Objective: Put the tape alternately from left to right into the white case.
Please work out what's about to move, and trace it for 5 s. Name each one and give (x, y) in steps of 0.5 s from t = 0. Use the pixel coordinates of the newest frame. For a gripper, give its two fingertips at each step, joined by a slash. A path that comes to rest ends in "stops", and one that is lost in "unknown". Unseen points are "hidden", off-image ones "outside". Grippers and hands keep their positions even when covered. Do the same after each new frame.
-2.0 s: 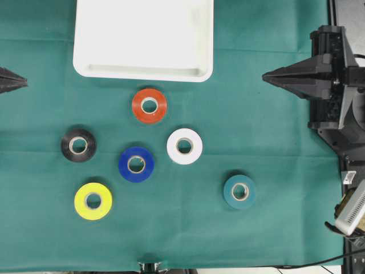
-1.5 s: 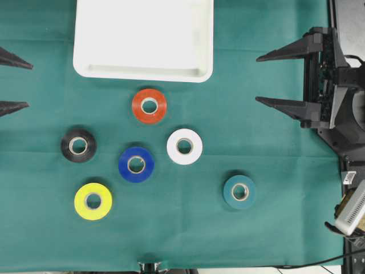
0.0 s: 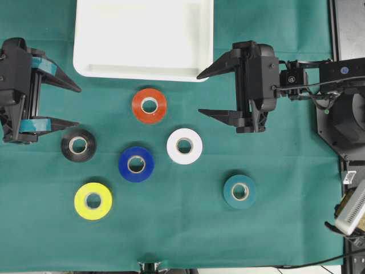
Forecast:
white tape roll: (184, 146) (184, 146) (184, 146) (184, 146) (184, 146) (184, 146) (184, 146) (184, 145) (184, 144) (185, 141) (183, 123)
robot's right gripper: (201, 111)/(201, 78) (201, 111)/(201, 78) (202, 122)/(201, 89) (206, 138)/(204, 106) (190, 143)/(189, 114) (186, 145)/(186, 117) (181, 147)/(181, 119) (181, 136)/(181, 132) (181, 135)/(181, 131) (183, 131)/(183, 126) (182, 113)/(182, 108)

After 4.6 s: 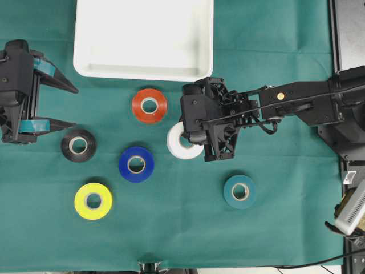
white tape roll: (185, 140) (184, 113) (189, 63) (190, 43) (186, 41) (181, 38) stops
robot's left gripper: (78, 89)/(75, 129) (78, 89)/(75, 129) (78, 89)/(75, 129) (78, 89)/(75, 129) (78, 89)/(75, 129) (78, 89)/(75, 129) (78, 89)/(75, 129) (78, 89)/(75, 129) (78, 89)/(75, 129) (77, 98)/(72, 138) (74, 131)/(62, 171)
robot's right gripper: (183, 131)/(183, 127) (182, 103)/(182, 99) (191, 49)/(192, 45) (191, 34)/(193, 30) (189, 38)/(195, 25) (187, 45)/(197, 19) (189, 61)/(197, 34) (203, 99)/(206, 69) (208, 121)/(208, 91) stops

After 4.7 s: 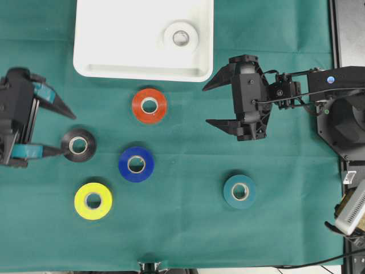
yellow tape roll: (93, 201) (93, 201) (93, 201) (93, 201) (93, 201) (93, 199) (94, 200) (103, 195) (116, 155) (131, 92) (139, 39)
robot's left gripper: (76, 114)/(68, 154) (75, 133)/(63, 172) (93, 160)/(80, 197) (103, 171)/(90, 206) (106, 171)/(93, 205) (105, 179)/(98, 196) (104, 183)/(101, 193) (111, 188)/(106, 199) (127, 133)/(126, 144) (137, 72)/(137, 83) (140, 17)/(142, 28)

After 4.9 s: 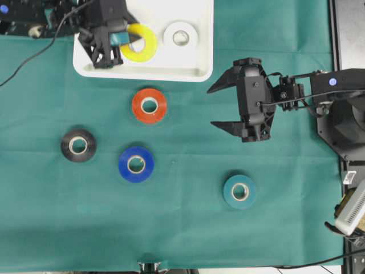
yellow tape roll: (138, 43) (144, 20) (148, 13) stops
robot's left gripper: (140, 23)/(142, 34) outside/(147, 6) outside/(150, 13) outside/(149, 17) (142, 4)/(148, 38) (139, 42)/(140, 78) (134, 79)/(130, 115) (123, 94)/(117, 130) (122, 94)/(116, 130) (119, 95)/(113, 130) (119, 95)/(113, 130)
robot's right gripper: (213, 124)/(212, 93) (213, 124)/(212, 93) (213, 124)/(212, 93) (213, 123)/(212, 93) (212, 124)/(211, 93) (212, 124)/(211, 93) (213, 124)/(211, 93) (212, 124)/(211, 93) (205, 132)/(203, 102) (169, 145)/(166, 114) (152, 150)/(152, 120)

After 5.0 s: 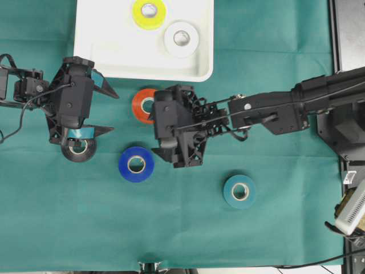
blue tape roll: (136, 164) (136, 164) (136, 164) (136, 164) (137, 162) (136, 159) (138, 155) (148, 142) (161, 95) (174, 47) (179, 18)
robot's right gripper: (152, 150)/(152, 120) (139, 160)/(139, 130) (136, 160)/(138, 132) (134, 161)/(135, 133) (134, 155)/(135, 141) (134, 151)/(135, 147) (137, 146)/(137, 142) (145, 133)/(145, 129) (161, 87)/(161, 82) (174, 37)/(176, 32) outside

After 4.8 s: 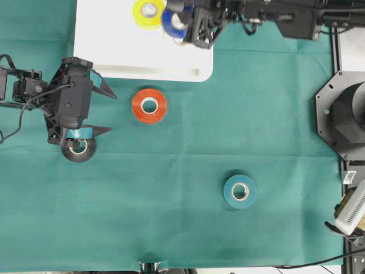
blue tape roll: (179, 21) (181, 13) (183, 5) stops
robot's left gripper: (117, 95)/(111, 131) (117, 95)/(111, 131) (117, 95)/(111, 131) (117, 95)/(111, 131) (117, 96)/(111, 131) (117, 95)/(111, 131) (117, 95)/(111, 130) (118, 95)/(112, 130) (134, 99)/(128, 133) (151, 102)/(146, 135) (154, 102)/(149, 133)
robot's right gripper: (181, 9)/(183, 4) outside outside (183, 4)/outside (189, 13)/outside (196, 46)/(206, 15) (196, 84)/(200, 51) (201, 100)/(203, 66) (201, 102)/(203, 68) (203, 103)/(205, 69) (205, 103)/(207, 70)

